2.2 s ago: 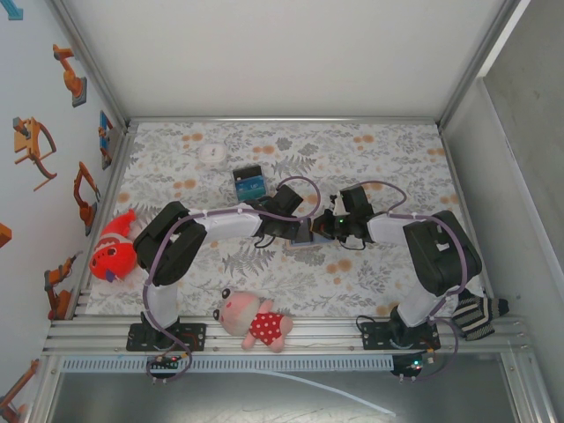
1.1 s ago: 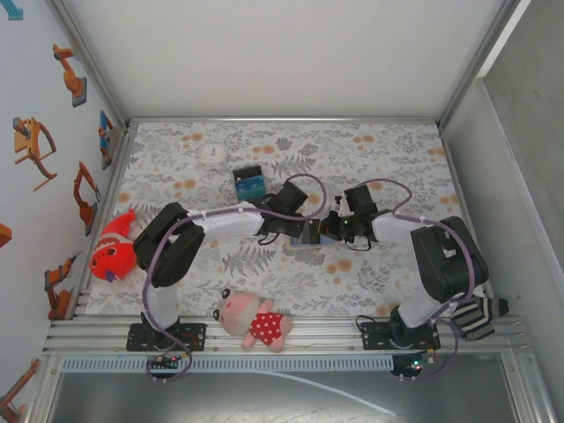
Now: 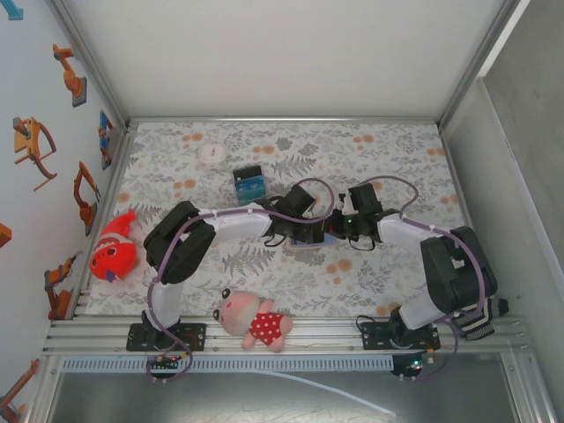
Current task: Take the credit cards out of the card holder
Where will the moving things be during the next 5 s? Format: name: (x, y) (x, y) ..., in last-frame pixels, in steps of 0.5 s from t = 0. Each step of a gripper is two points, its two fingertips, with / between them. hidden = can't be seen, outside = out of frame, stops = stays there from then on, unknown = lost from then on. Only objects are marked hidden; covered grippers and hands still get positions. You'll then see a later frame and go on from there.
first black credit card: (315, 231) (318, 227) (322, 222) (324, 216) (324, 211) (316, 213) (311, 217) (306, 215) (290, 196) (293, 186) (300, 186)
robot's left gripper: (303, 229)/(307, 231) (303, 229)/(307, 231) (303, 229)/(307, 231) (298, 224)/(304, 227) (273, 190)/(295, 197) (278, 182)/(297, 200) (301, 199)/(306, 211) (306, 212)/(306, 212) (278, 196)/(278, 196) (287, 182)/(287, 182) (292, 186)/(292, 186)
robot's right gripper: (323, 228)/(323, 228) (314, 223)/(317, 224) (316, 227)/(316, 227) (324, 218)/(324, 218) (326, 208)/(326, 208) (318, 211)/(318, 211) (313, 217)/(313, 217) (312, 216)/(312, 215) (317, 205)/(327, 200) (304, 193)/(308, 190) (303, 190)/(304, 190)

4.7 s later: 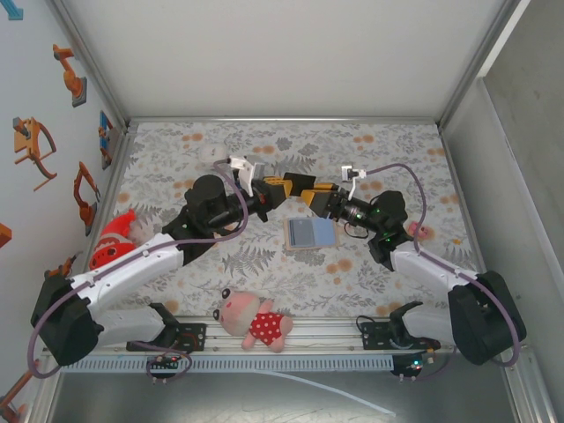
first black credit card: (299, 184) (301, 187) (302, 197) (303, 208) (303, 216) (300, 219) (298, 220) (288, 211) (268, 191) (262, 183) (255, 176)
robot's left gripper: (291, 184)/(291, 184) (288, 183)/(294, 189) (280, 178)/(291, 199) (293, 195)/(299, 213) (300, 204)/(301, 209) (299, 209)/(300, 214) (299, 215)/(300, 219) (291, 217)/(291, 217) (266, 189)/(266, 189) (251, 171)/(251, 171) (249, 162)/(249, 162)
robot's right gripper: (303, 192)/(306, 188) (304, 192)/(304, 192) (309, 205)/(309, 205) (306, 215)/(306, 215) (302, 219)/(302, 219) (302, 222)/(302, 222) (302, 223)/(302, 223) (307, 218)/(313, 208) (319, 204)/(345, 190) (327, 198)/(356, 191) (325, 196)/(354, 190)

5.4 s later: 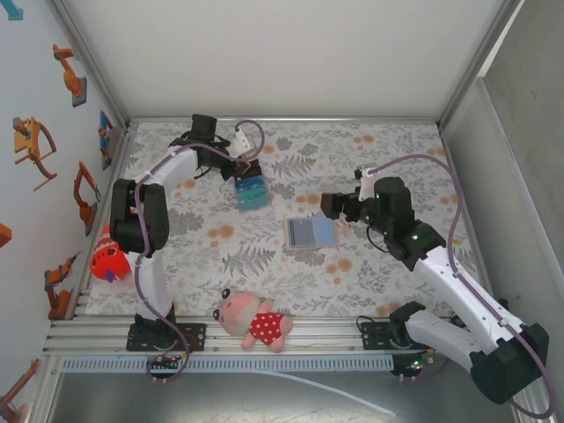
robot's left gripper: (249, 166)/(249, 166) (250, 168)/(250, 168) (249, 165)/(251, 169) (230, 145)/(250, 164) (214, 178)/(240, 183) (191, 184)/(219, 180) (188, 188)/(215, 182) (189, 188)/(216, 182) (191, 181)/(219, 177) (203, 177)/(234, 178) (236, 187)/(266, 196)
robot's right gripper: (325, 194)/(354, 190) (325, 194)/(354, 190) (325, 195)/(353, 190) (317, 206)/(335, 205) (297, 234)/(311, 231) (293, 241)/(306, 237) (294, 242)/(308, 238) (293, 242)/(307, 237) (297, 238)/(304, 236) (311, 232)/(318, 230) (331, 235)/(339, 235)

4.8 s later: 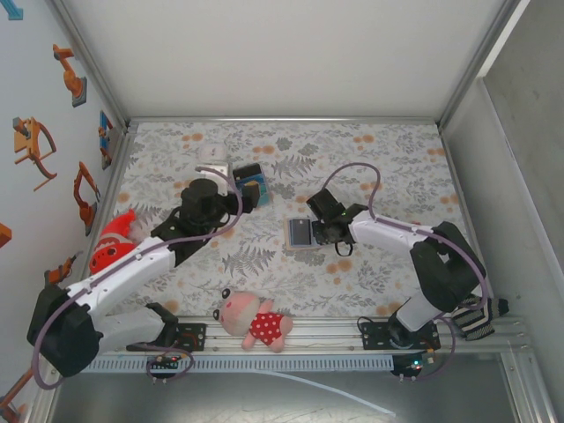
robot's left gripper: (222, 178)/(253, 184) (256, 196)/(283, 211) (263, 210)/(288, 226) stops
robot's right gripper: (321, 234)/(330, 232) (340, 232)/(348, 233) (325, 225)/(332, 226) (313, 230)/(317, 231) (309, 228)/(312, 229) (310, 228)/(312, 229) (308, 229)/(309, 230) (307, 227)/(308, 228) (307, 226)/(307, 226) (311, 227)/(311, 227) (316, 229)/(316, 229)

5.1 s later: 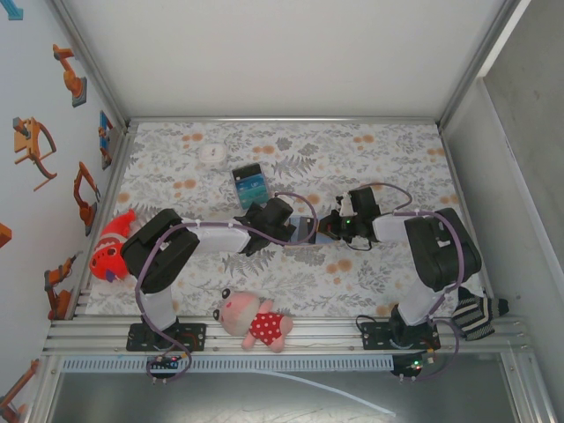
second black credit card: (308, 230) (308, 231) (308, 229) (312, 228) (316, 226) (319, 225) (321, 224) (320, 216) (320, 209) (316, 210) (309, 218)
robot's left gripper: (263, 210)/(286, 226) (272, 199)/(296, 217) (275, 205)/(298, 223) (276, 206)/(298, 225) (276, 206)/(298, 225) (276, 206)/(298, 225) (271, 195)/(296, 213) (260, 178)/(289, 195) (255, 170)/(284, 188) (280, 181)/(293, 205) (300, 211)/(302, 222)
robot's right gripper: (317, 229)/(317, 229) (318, 229)/(318, 229) (318, 227)/(318, 227) (316, 222)/(317, 223) (312, 223)/(314, 225) (314, 224)/(314, 224) (324, 220)/(324, 220) (331, 202)/(331, 202) (328, 201)/(328, 201) (318, 206)/(318, 206) (310, 216)/(310, 216)

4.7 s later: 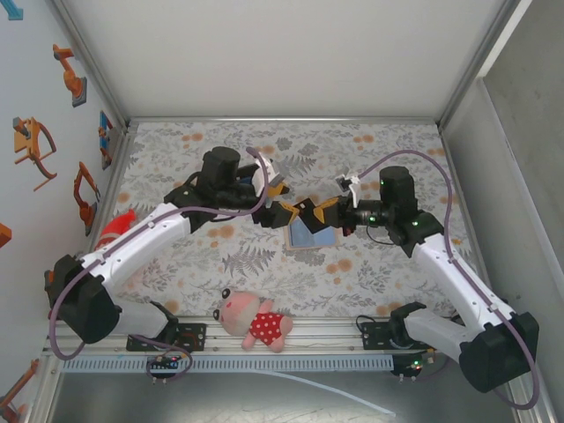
second black credit card: (311, 216) (308, 219) (293, 209) (286, 190) (286, 180) (286, 174) (285, 188) (287, 199) (285, 200) (262, 181) (245, 165)
robot's left gripper: (289, 192)/(296, 214) (302, 219)/(302, 220) (289, 212)/(289, 212) (277, 190)/(277, 190) (285, 182)/(285, 182) (282, 176)/(284, 178) (272, 174)/(284, 186) (276, 182)/(286, 199) (287, 202)/(287, 203) (259, 179)/(259, 179) (244, 165)/(244, 165)
robot's right gripper: (315, 211)/(315, 211) (309, 216)/(309, 216) (312, 209)/(325, 196) (305, 188)/(314, 185) (298, 181)/(301, 179) (300, 175)/(300, 175) (299, 188)/(299, 188) (300, 199)/(300, 199) (299, 201)/(299, 201) (304, 197)/(318, 189) (316, 194)/(338, 190)

